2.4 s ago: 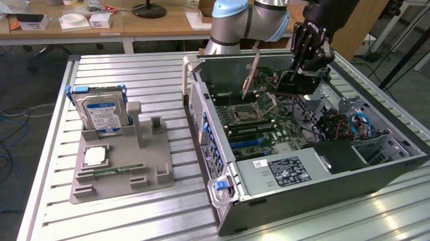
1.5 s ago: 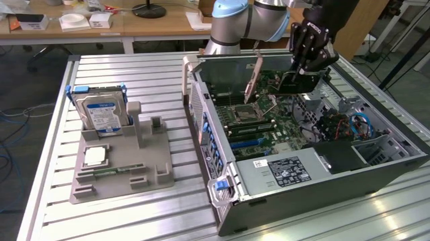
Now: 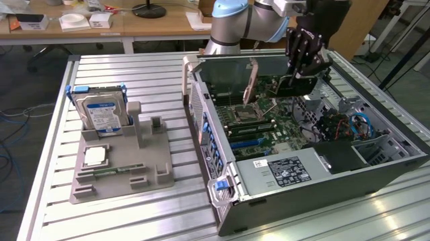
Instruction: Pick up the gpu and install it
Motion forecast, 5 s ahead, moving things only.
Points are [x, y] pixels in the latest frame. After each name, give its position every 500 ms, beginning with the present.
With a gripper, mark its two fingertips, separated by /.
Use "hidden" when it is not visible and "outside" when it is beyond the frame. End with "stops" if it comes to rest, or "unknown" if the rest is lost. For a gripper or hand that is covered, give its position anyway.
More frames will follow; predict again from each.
graphics card with metal bracket: [281, 85] [278, 89] [275, 94] [273, 98] [271, 100] [270, 102] [270, 102] [269, 104] [267, 107] [266, 109] [266, 111]
gripper: [289, 80]/[293, 84] [286, 84]/[290, 88] [284, 88]/[287, 93] [282, 92]/[285, 97] [280, 95]/[283, 100] [280, 96]/[283, 101] [279, 96]/[282, 101] [278, 97]/[281, 102] [276, 100]/[279, 105] [276, 103]/[279, 108] [276, 105]/[278, 110]

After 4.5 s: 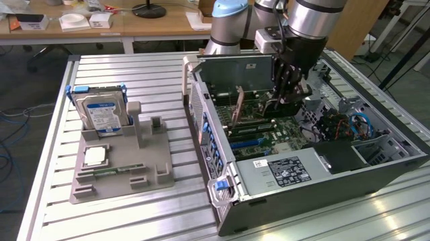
graphics card with metal bracket: [266, 109] [266, 111] [266, 112] [266, 113] [265, 114] [263, 116] [261, 118] [260, 120] [259, 123] [258, 125] [257, 128]
gripper: [276, 103]/[279, 108] [276, 105]/[278, 110] [276, 107]/[279, 112] [276, 108]/[278, 112] [275, 108]/[278, 113] [272, 110]/[275, 115] [270, 112]/[272, 117] [269, 115]/[271, 120] [267, 117]/[270, 122] [266, 119]/[269, 124] [264, 122]/[267, 126]

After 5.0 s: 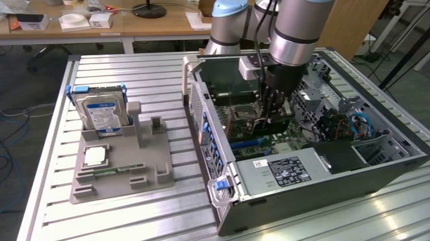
graphics card with metal bracket: [257, 128] [255, 130] [253, 131] [251, 133] [250, 135] stops
gripper: [264, 122]/[267, 126] [263, 124]/[265, 129] [260, 126]/[262, 131] [257, 129]/[259, 134] [255, 130]/[258, 135] stops

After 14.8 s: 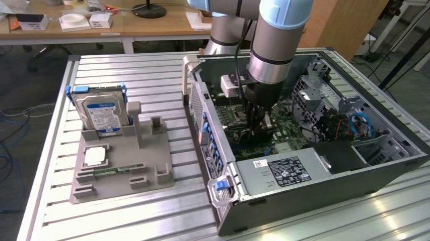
gripper: [249, 133]/[252, 138] [249, 131]/[253, 140] [249, 128]/[254, 138] [250, 123]/[256, 133] [251, 123]/[255, 131] [252, 125]/[254, 128] [253, 126]/[253, 127] [253, 126]/[253, 127] [252, 127]/[253, 127] [252, 129]/[252, 129] [251, 130]/[251, 130]

